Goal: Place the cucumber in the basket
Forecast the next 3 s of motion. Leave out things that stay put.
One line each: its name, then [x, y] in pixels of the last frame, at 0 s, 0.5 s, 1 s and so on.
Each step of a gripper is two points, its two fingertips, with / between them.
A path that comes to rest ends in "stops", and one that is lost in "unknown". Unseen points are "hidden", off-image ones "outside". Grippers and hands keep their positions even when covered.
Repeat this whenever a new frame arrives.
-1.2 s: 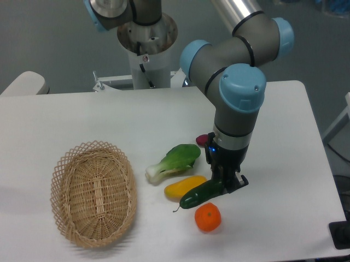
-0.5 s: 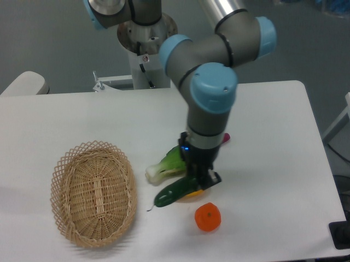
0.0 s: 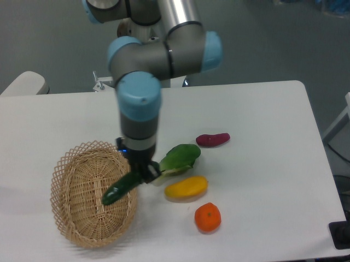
dark green cucumber: [127, 183] [101, 183] [94, 191] [97, 197] stops
gripper: [140, 178]/[139, 176] [102, 173]/[101, 172] [97, 183]/[91, 180] [114, 195]/[89, 180] [143, 209]/[112, 197] [186, 210]/[155, 195] [237, 199]/[209, 178]

